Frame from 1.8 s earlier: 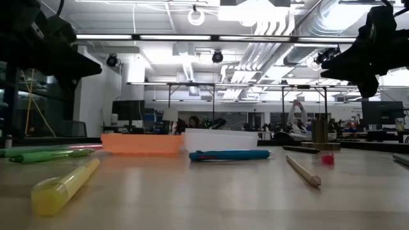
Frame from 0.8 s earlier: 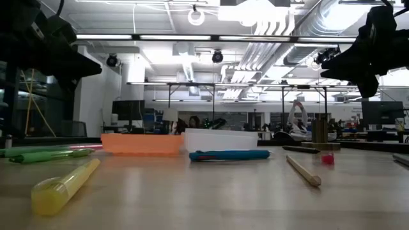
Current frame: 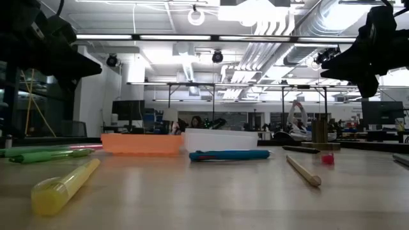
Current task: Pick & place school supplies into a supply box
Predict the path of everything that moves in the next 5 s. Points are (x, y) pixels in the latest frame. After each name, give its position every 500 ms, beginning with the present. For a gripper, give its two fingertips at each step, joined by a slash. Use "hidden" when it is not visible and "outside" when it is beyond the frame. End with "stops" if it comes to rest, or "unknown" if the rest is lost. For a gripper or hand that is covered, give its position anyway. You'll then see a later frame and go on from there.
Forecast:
robot's left gripper: (101, 73)/(98, 69) (101, 73)/(98, 69) (102, 71)/(99, 67) (104, 51)/(102, 44) (108, 54)/(109, 47) (73, 85)/(78, 83) (63, 100)/(69, 100) (57, 98)/(63, 98) (47, 107)/(53, 107) (40, 124)/(46, 124) (38, 128)/(57, 128)

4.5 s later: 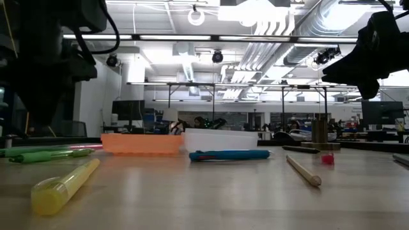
pink pen: (83, 148) (83, 148) (83, 148) (83, 148) (94, 148) (111, 149) (115, 149) stops
robot's left gripper: (40, 124)/(46, 124) (38, 128)/(57, 128) (43, 127)/(63, 127) (42, 132)/(61, 134) (33, 148)/(51, 154) (34, 149)/(52, 155) (38, 148)/(56, 153) (53, 147)/(70, 151) (57, 155)/(67, 158) (52, 158)/(57, 160) (35, 149)/(38, 151)

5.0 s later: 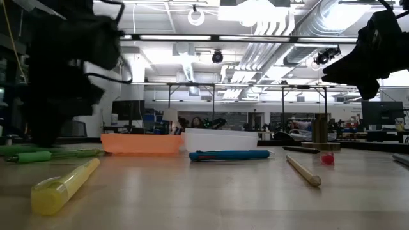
green-handled scissors: (20, 150) (19, 129) (32, 100) (76, 71) (122, 96) (155, 144) stops
orange plastic tray: (142, 144) (142, 144) (142, 144) (142, 144) (146, 144) (151, 145) stops
robot's left gripper: (35, 149)/(38, 151) (30, 128)/(34, 129) (47, 106)/(51, 105) (103, 65)/(107, 61) (133, 31)/(133, 30) (133, 31)/(133, 31) (131, 30)/(132, 28) (126, 55)/(126, 49) (131, 79)/(129, 73) (141, 95)/(136, 90) (141, 117)/(134, 113)

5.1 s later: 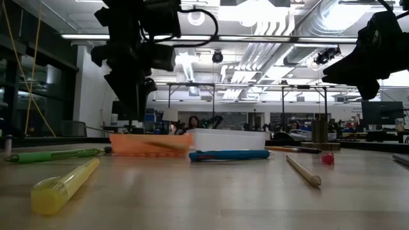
green-handled scissors: (155, 144) (155, 144) (155, 144) (154, 143) (152, 136) (152, 118) (165, 92) (194, 65) (213, 56) (226, 64) (227, 80)
orange plastic tray: (151, 145) (151, 145) (151, 145) (151, 145) (155, 145) (163, 145) stops
robot's left gripper: (141, 121)/(133, 118) (138, 137)/(131, 136) (138, 137)/(130, 136) (132, 147)/(123, 147) (140, 141)/(135, 141) (148, 124)/(144, 125) (165, 96)/(164, 95) (197, 71)/(203, 67) (218, 59)/(226, 53) (232, 72)/(241, 65) (229, 86)/(238, 80)

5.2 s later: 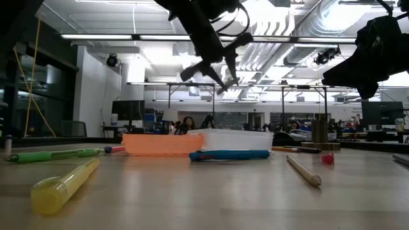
green-handled scissors: (226, 86) (224, 106) (222, 116) (219, 123) (215, 133) (215, 136) (215, 136) (219, 132) stops
orange plastic tray: (163, 145) (163, 145) (163, 145) (162, 144) (161, 142) (157, 136) (155, 139) (157, 142) stops
robot's left gripper: (227, 92)/(237, 86) (225, 115)/(236, 110) (216, 119)/(227, 115) (217, 137)/(229, 134) (208, 144)/(220, 142) (206, 149)/(219, 148) (212, 149)/(224, 147) (216, 147)/(228, 145) (219, 141)/(231, 139) stops

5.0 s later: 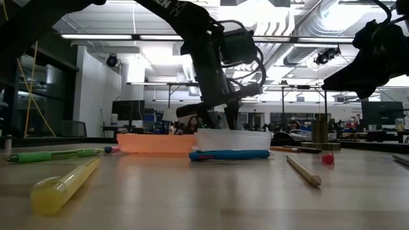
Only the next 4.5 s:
robot's left gripper: (222, 142)/(234, 139) (221, 142)/(235, 138) (217, 141)/(241, 135) (217, 106)/(239, 102) (207, 88)/(227, 85) (179, 80)/(194, 84) (170, 76)/(181, 80) (162, 81)/(170, 84) (146, 96)/(152, 97) (142, 116)/(145, 116)

